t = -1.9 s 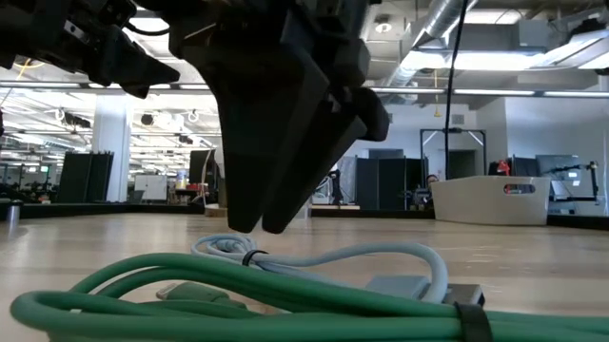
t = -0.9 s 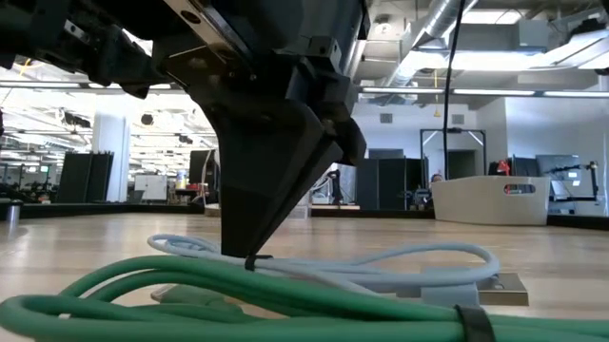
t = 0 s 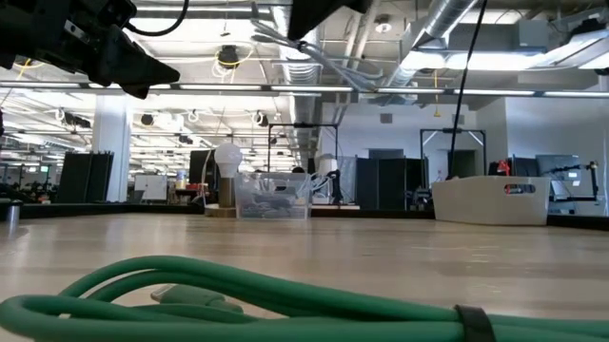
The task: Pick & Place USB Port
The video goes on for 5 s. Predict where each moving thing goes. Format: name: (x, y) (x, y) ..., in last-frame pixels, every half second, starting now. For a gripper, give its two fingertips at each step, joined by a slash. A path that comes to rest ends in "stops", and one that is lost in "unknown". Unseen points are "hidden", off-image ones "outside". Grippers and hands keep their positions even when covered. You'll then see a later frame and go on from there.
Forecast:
light blue USB cable bundle: (319, 57) (379, 51) (426, 85) (457, 130) (469, 168) (462, 177) hidden hidden hidden hidden hidden
robot's right gripper: (295, 44)/(295, 44) (356, 37)/(356, 37) (408, 64)/(408, 64) (436, 109)/(436, 109) (452, 151)/(452, 151) (451, 166)/(453, 166) (409, 150)/(415, 152) (355, 146)/(360, 151) (318, 163)/(327, 170) (309, 178)/(318, 183) (309, 176)/(317, 181)

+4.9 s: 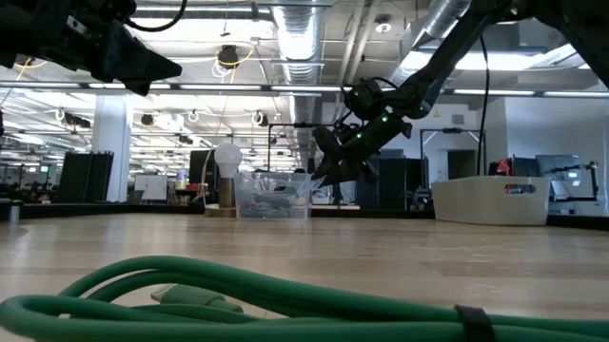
white USB cable bundle: (305, 190) (304, 180) (303, 170) (353, 140) (421, 132) (466, 146) (476, 163) (469, 180) (464, 187) stops
robot's right gripper: (310, 179)/(319, 184) (311, 179)/(313, 180) (313, 149)/(313, 149) (367, 110)/(367, 110) (431, 90)/(431, 90) (472, 115)/(472, 115) (475, 137)/(475, 137) (466, 155)/(469, 154) (432, 115)/(435, 118) (386, 72)/(387, 78) (373, 42)/(368, 52)

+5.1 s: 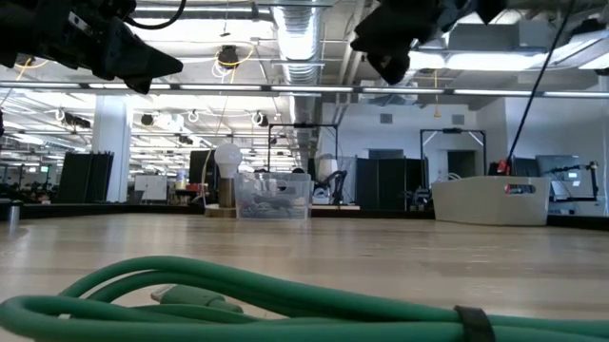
green USB cable bundle: (306, 309) (306, 309) (306, 309) (306, 309) (315, 293) (359, 217) (403, 140) (423, 46) (449, 24) (488, 72) (501, 121)
robot's left gripper: (182, 67)/(182, 67) (183, 65)/(183, 64) (183, 64)/(182, 63) (183, 64)/(182, 64) (185, 80)/(184, 79) (186, 87)/(185, 86) (186, 86)/(186, 85) (187, 83)/(187, 83) (188, 79)/(188, 78) (190, 75)/(189, 74) (191, 71)/(190, 71)
robot's right gripper: (360, 32)/(356, 43) (409, 11)/(404, 22) outside outside outside outside (599, 133)/(597, 134) (461, 24)/(461, 24) (473, 12)/(473, 12) (509, 73)/(509, 73) (522, 114)/(522, 114)

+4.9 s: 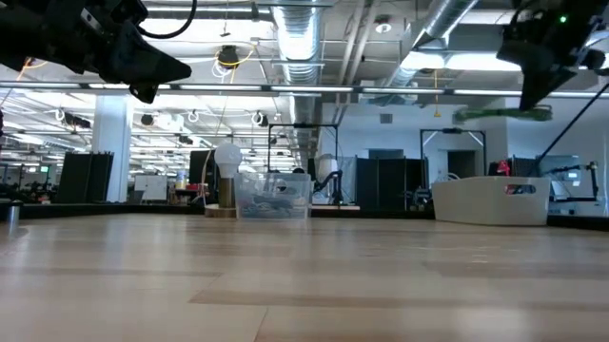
green USB cable bundle: (502, 114) (495, 148) (487, 168) hidden hidden hidden hidden hidden hidden hidden hidden
robot's left gripper: (191, 72)/(190, 71) (191, 69)/(191, 69) (192, 68)/(191, 67) (192, 68)/(191, 67) (192, 67)/(192, 66) (193, 64)/(192, 64) (193, 61)/(193, 61) (191, 44)/(190, 44) (179, 55)/(178, 55) (178, 52)/(177, 51) (156, 30)/(156, 30)
robot's right gripper: (522, 106)/(522, 106) (512, 142)/(512, 142) (499, 161)/(499, 161) (493, 193)/(493, 193) (484, 182)/(491, 182) (446, 151)/(452, 154) (394, 53)/(395, 60) (397, 20)/(395, 28) (414, 17)/(411, 25) (438, 29)/(433, 37) (470, 7)/(463, 17)

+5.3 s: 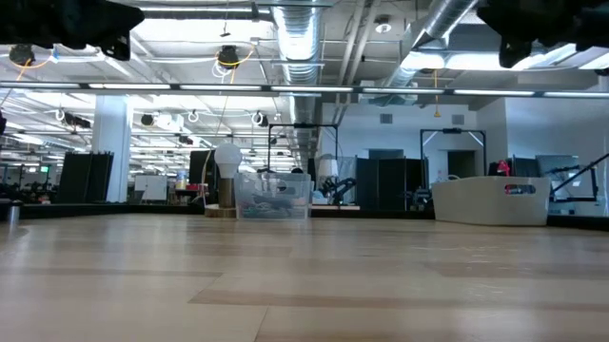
robot's left gripper: (144, 18)/(144, 17) (144, 13)/(144, 13) (136, 12)/(136, 12) (137, 46)/(137, 46) (143, 76)/(143, 76) (141, 96)/(141, 96) stops
robot's right gripper: (486, 2)/(478, 11) outside/(499, 1) (501, 21)/(492, 29) (491, 60)/(483, 67) (486, 77)/(479, 82) stops

